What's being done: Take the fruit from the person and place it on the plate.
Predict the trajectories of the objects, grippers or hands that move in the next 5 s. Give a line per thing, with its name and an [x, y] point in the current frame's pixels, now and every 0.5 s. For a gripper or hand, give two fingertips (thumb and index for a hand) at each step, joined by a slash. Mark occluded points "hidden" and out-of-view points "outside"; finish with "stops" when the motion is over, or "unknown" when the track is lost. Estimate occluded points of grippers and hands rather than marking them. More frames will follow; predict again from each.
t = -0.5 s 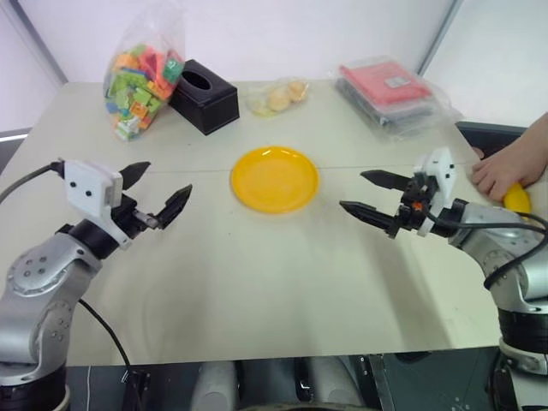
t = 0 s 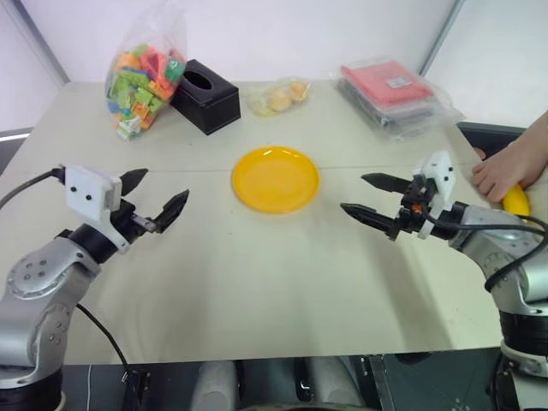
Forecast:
yellow banana: [516, 202] [494, 191] [472, 181] [412, 139] [377, 121] [372, 117] [373, 114] [373, 116] [372, 114] [320, 127] [272, 170]
left gripper: [148, 170]/[189, 189] [150, 169]/[190, 189] [151, 169]/[191, 188] [155, 169]/[194, 188] [162, 170]/[201, 190] [188, 141]/[220, 161] [202, 161]/[230, 185] [202, 166]/[231, 192] [201, 166]/[231, 193] [187, 173]/[218, 196] [168, 185]/[203, 207]
right gripper: [360, 176]/[340, 204] [360, 176]/[339, 203] [360, 176]/[339, 202] [361, 166]/[341, 185] [363, 142]/[348, 144] [360, 140]/[350, 141] [360, 129]/[349, 128] [356, 123]/[341, 122] [357, 128]/[346, 127] [305, 137]/[293, 136] [261, 177]/[253, 178]
human hand on the left: [519, 188]/[475, 183] [506, 178]/[465, 173] [494, 168]/[455, 163] [439, 132]/[408, 122] [393, 105]/[376, 101] [388, 103]/[372, 97] [389, 98]/[372, 93] [389, 101]/[372, 95] [389, 90]/[371, 92] [497, 179]/[474, 171] [492, 185]/[469, 175]

